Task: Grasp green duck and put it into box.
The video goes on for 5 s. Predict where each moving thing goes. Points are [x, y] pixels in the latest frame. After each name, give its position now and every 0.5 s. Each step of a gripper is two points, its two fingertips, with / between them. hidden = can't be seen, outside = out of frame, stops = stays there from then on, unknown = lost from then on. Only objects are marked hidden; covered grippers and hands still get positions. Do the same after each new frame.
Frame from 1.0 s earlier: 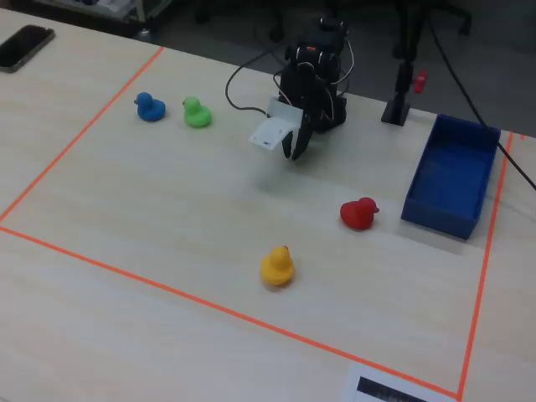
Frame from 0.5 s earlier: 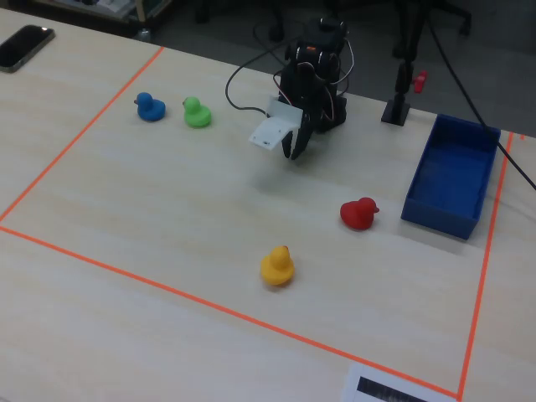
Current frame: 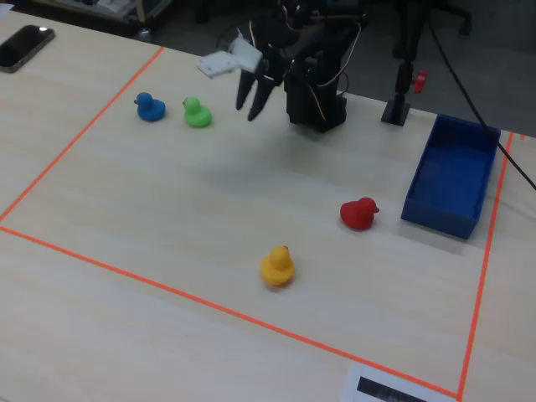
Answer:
green duck: [197, 113] [197, 113] [197, 113] [197, 113] [197, 113] [198, 116] [196, 115] [200, 112] [315, 122] [410, 146] [442, 163]
black gripper: [238, 110]/[250, 121] [174, 35]/[167, 51] [159, 64]/[147, 80] [188, 95]/[178, 116] [195, 95]/[187, 115] [203, 109]/[192, 131] [201, 112]/[190, 126] [205, 108]/[196, 120] [310, 122]/[317, 133] [402, 148]/[417, 152] [402, 144]/[417, 145]

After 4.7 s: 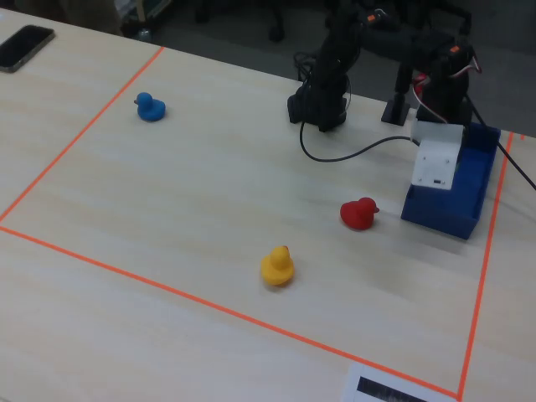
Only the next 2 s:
green duck: [444, 157] [440, 167] [437, 177] stops
black gripper: [435, 160]/[453, 161] [380, 134]/[394, 135] [325, 107]/[334, 109] [303, 130]/[310, 132] [292, 158]/[297, 161]

